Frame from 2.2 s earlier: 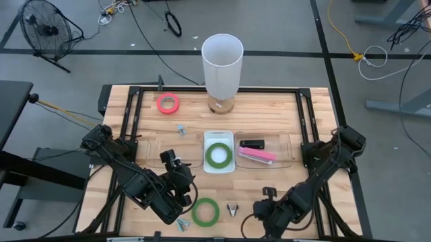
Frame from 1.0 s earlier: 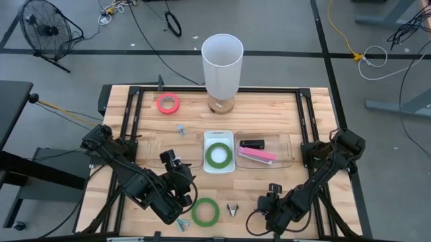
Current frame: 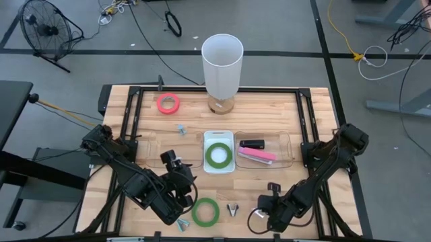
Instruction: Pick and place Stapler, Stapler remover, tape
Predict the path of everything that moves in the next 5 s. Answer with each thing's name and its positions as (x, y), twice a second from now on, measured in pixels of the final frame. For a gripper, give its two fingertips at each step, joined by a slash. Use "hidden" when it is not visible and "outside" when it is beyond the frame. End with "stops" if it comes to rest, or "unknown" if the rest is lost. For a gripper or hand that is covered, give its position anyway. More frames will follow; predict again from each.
purple staple remover: (260, 213) (251, 194) (246, 194) (245, 190) (242, 188) (242, 188) hidden hidden hidden hidden hidden
robot's left gripper: (192, 166)/(196, 176) (199, 162)/(204, 173) (229, 175)/(231, 187) (241, 179)/(242, 192) (243, 181)/(243, 194) (243, 185)/(243, 191) (242, 183)/(242, 189) (229, 170)/(230, 175) (187, 148)/(189, 152) (177, 144)/(180, 147) (173, 148)/(176, 150)
robot's right gripper: (262, 208)/(262, 208) (257, 192)/(257, 192) (251, 190)/(251, 190) (250, 184)/(250, 184) (246, 183)/(246, 183) (245, 185)/(245, 185) (247, 193)/(245, 187) (259, 194)/(257, 185) (261, 201)/(260, 194) (258, 205)/(257, 198) (257, 205)/(257, 198)

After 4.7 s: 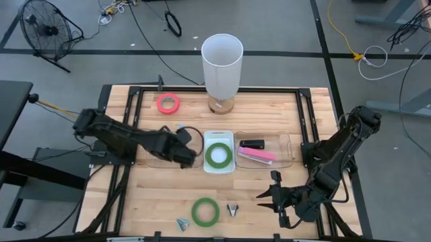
robot's left gripper: (181, 143)/(183, 146) (176, 150)/(178, 152) (176, 149)/(181, 152) (177, 148)/(184, 155) (194, 171)/(196, 179) (192, 197)/(194, 207) (194, 206)/(199, 217) (192, 204)/(197, 213) (194, 202)/(198, 211) stops

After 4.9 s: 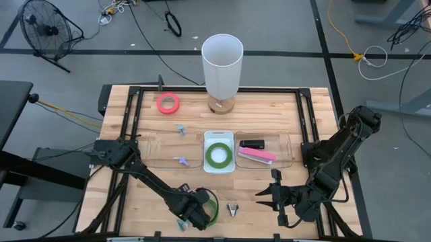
green tape roll: (205, 212) (205, 215) (213, 199) (217, 165) (221, 143) (220, 146) (222, 148) (221, 148) stops
robot's left gripper: (194, 202)/(198, 209) (199, 203)/(200, 207) (207, 186)/(208, 190) (213, 152)/(214, 155) (214, 132)/(216, 134) (212, 135)/(214, 138) (215, 137)/(217, 140) (214, 138)/(216, 141) stops

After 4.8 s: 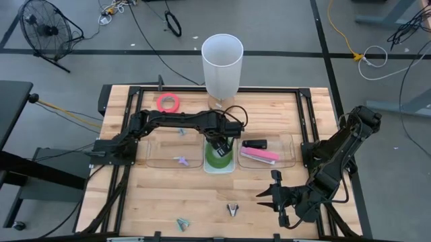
robot's left gripper: (213, 138)/(217, 143) (208, 129)/(212, 135) (196, 114)/(201, 119) (187, 98)/(192, 102) (192, 111)/(196, 115) (183, 118)/(187, 121) (167, 112)/(171, 115) (168, 107)/(172, 109) (170, 108)/(174, 112) (171, 105)/(177, 109) (172, 110)/(175, 113)
robot's right gripper: (257, 203)/(256, 197) (257, 203)/(256, 197) (257, 204)/(257, 197) (261, 209)/(260, 203) (259, 203)/(259, 197) (261, 202)/(260, 196) (259, 196)/(259, 190) (258, 193)/(258, 187) stops

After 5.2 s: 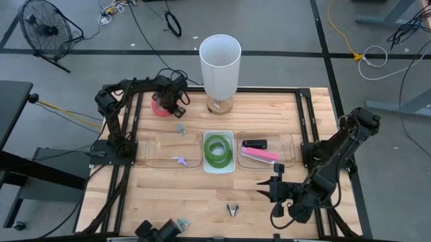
red tape roll: (162, 106) (164, 104) (166, 110) (193, 137) (209, 148) (213, 145) (217, 144) (220, 144) (220, 148) (221, 157) (222, 159)
robot's left gripper: (170, 111)/(172, 112) (173, 108)/(175, 110) (177, 115)/(179, 118) (195, 145)/(196, 148) (212, 159)/(213, 162) (218, 154)/(219, 157) (220, 154)/(221, 157) (224, 153)/(225, 156) (223, 155)/(224, 158) (226, 153)/(230, 159) (229, 151)/(232, 157)

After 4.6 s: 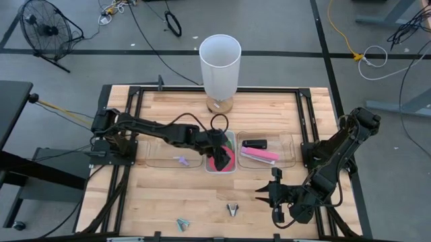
robot's left gripper: (227, 152)/(230, 159) (225, 153)/(227, 159) (193, 193)/(196, 199) (183, 226)/(186, 234) (183, 224)/(185, 232) (184, 222)/(183, 229) (184, 220)/(184, 226) (185, 220)/(185, 221) (188, 200)/(188, 201) (199, 165)/(199, 167) (187, 141)/(188, 142)

